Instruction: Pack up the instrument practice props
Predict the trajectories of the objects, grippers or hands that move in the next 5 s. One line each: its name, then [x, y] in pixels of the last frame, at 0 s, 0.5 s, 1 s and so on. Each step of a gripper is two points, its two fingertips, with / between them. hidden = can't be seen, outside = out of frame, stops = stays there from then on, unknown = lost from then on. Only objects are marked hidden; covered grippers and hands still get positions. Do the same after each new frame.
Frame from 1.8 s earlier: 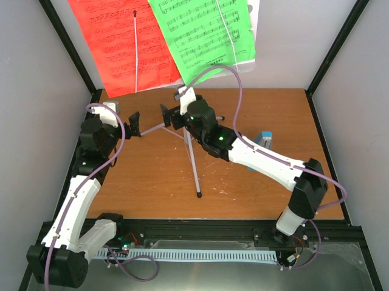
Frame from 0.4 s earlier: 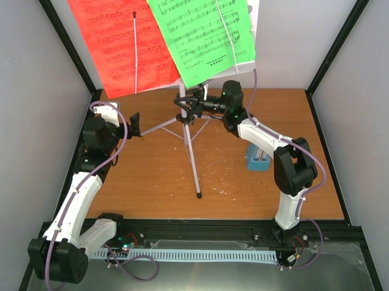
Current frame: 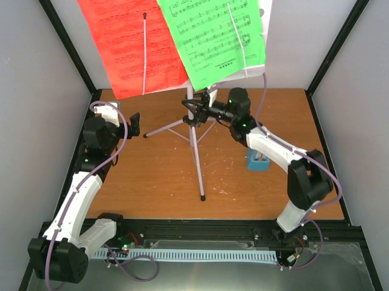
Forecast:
white perforated music stand: [182, 75] [198, 74] [186, 76] [179, 78] stops
green sheet of music: [212, 32] [225, 32] [208, 35] [198, 36] stops
red sheet of music: [135, 39] [150, 31] [136, 31] [128, 32] stops
robot's left gripper: [113, 113]/[138, 114] [114, 113]/[139, 114] [114, 113]/[138, 114] [118, 117]/[141, 117] [153, 136]/[166, 141] [156, 131]/[165, 145] [152, 111]/[160, 127] [148, 88]/[156, 99] [171, 62]/[178, 72] [213, 54]/[220, 61] [223, 54]/[226, 57]
robot's right gripper: [183, 101]/[185, 97] [194, 98]/[198, 96] [172, 103]/[189, 97] [205, 131]/[224, 128] [258, 113]/[279, 117] [258, 97]/[265, 92] [243, 82]/[247, 80] [234, 66]/[239, 63] [223, 56]/[228, 54] [225, 54]/[225, 53] [224, 54]/[224, 54]

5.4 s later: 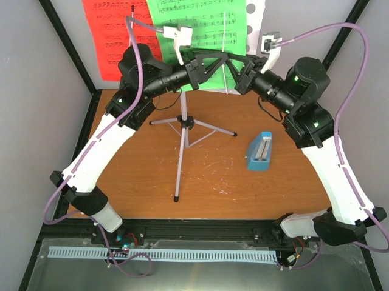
white perforated music stand: [179, 78] [179, 78] [179, 78] [179, 78] [179, 78] [179, 78] [179, 77] [178, 75] [180, 68] [183, 64] [183, 64]
green sheet of music: [199, 35] [271, 35] [285, 76] [265, 127] [218, 174] [216, 178] [213, 171] [211, 167] [215, 161] [218, 156] [218, 156]
red sheet of music: [128, 32] [128, 32] [127, 32] [128, 33] [129, 32] [129, 32] [128, 32] [127, 32] [131, 31] [136, 29] [136, 29]
robot's left gripper: [226, 56]/[226, 56] [224, 56]/[225, 56] [221, 54]/[227, 58] [205, 104]/[212, 117] [187, 157]/[198, 162] [174, 156]/[188, 155] [181, 151]/[188, 151] [185, 149]/[188, 149] [194, 141]/[196, 141] [182, 136]/[197, 135] [136, 129]/[150, 125]
robot's right gripper: [225, 56]/[226, 56] [278, 65]/[278, 65] [323, 101]/[324, 101] [261, 149]/[262, 149] [233, 189]/[234, 189] [230, 184]/[230, 184] [225, 177]/[225, 177] [220, 169]/[228, 171] [223, 161]/[240, 162] [225, 145]/[241, 145] [204, 103]/[216, 96]

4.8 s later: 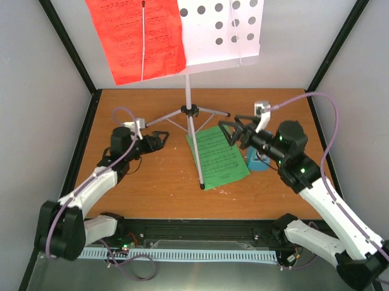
red sheet of music: [136, 29] [136, 29] [136, 29] [136, 29] [135, 27] [135, 26] [134, 25] [134, 26] [139, 26] [143, 26] [159, 26]
robot's left gripper: [154, 138]/[169, 134] [123, 104]/[138, 104] [134, 96]/[144, 103] [136, 95]/[145, 102] [136, 90]/[144, 99] [125, 50]/[134, 57] [135, 49]/[139, 49] [150, 43]/[154, 44] [151, 41]/[152, 41] [154, 43]/[154, 44] [153, 46]/[153, 47]
robot's right gripper: [219, 123]/[235, 118] [193, 79]/[204, 72] [176, 55]/[188, 51] [169, 51]/[183, 48] [166, 50]/[172, 49] [168, 48]/[168, 48] [167, 48]/[167, 48] [166, 48]/[166, 48] [166, 48]/[166, 48] [166, 49]/[167, 49] [186, 52]/[186, 52]

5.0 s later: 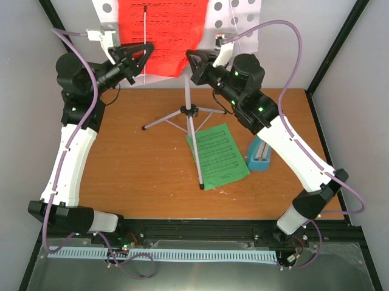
red sheet of music: [161, 25] [229, 22] [253, 43] [209, 117] [209, 150] [218, 157] [224, 159] [230, 161] [224, 157] [218, 153] [214, 156]
robot's left gripper: [153, 46]/[153, 47] [149, 44]/[152, 45] [142, 47]/[152, 55] [130, 68]/[144, 83] [133, 87]/[147, 105] [143, 115]/[155, 128] [152, 129]/[163, 135] [158, 134]/[167, 135] [163, 134]/[171, 135] [182, 140]/[191, 140] [191, 134]/[200, 133]
robot's right gripper: [187, 52]/[188, 52] [239, 56]/[239, 56] [245, 80]/[245, 80] [225, 146]/[226, 146] [230, 170]/[231, 170] [242, 173]/[242, 173] [247, 174]/[248, 175] [245, 177]/[246, 177] [236, 170]/[236, 170] [230, 165]/[232, 165] [228, 151]/[248, 152]

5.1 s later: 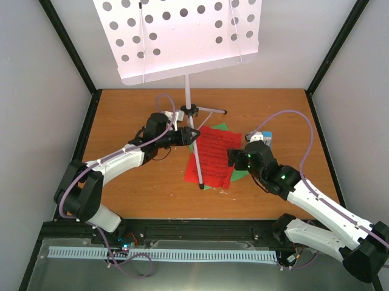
white perforated music stand: [182, 65] [182, 65] [177, 76] [176, 81] [176, 81] [176, 81] [176, 81] [176, 81] [176, 81] [175, 80] [175, 78]
green sheet of music: [217, 156] [217, 156] [209, 170] [206, 175] stops
red sheet of music: [213, 157] [213, 158] [204, 172] [201, 177] stops
robot's left gripper: [193, 134]/[200, 134] [196, 134]/[198, 134] [187, 147]/[189, 148] [175, 137]/[189, 145] [166, 128]/[180, 136] [160, 126]/[176, 136] stops
robot's right gripper: [229, 150]/[249, 151] [233, 150]/[255, 151] [236, 149]/[258, 151] [231, 148]/[252, 150] [216, 144]/[235, 144] [209, 139]/[225, 141] [204, 135]/[213, 135] [193, 129]/[198, 129] [190, 129]/[192, 129] stops

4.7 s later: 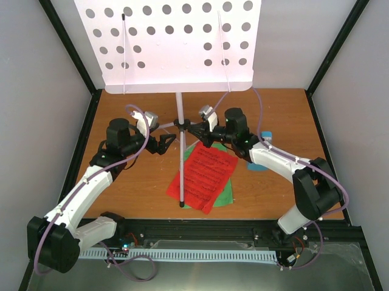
robot's right gripper: [189, 131]/[190, 129] [191, 126]/[192, 124] [195, 133]/[208, 121] [190, 124]/[199, 128] [188, 121]/[191, 129] [189, 122]/[190, 126] [191, 120]/[192, 124] [189, 122]/[190, 123] [188, 125]/[190, 124] [189, 125]/[190, 123] [194, 138]/[204, 125]

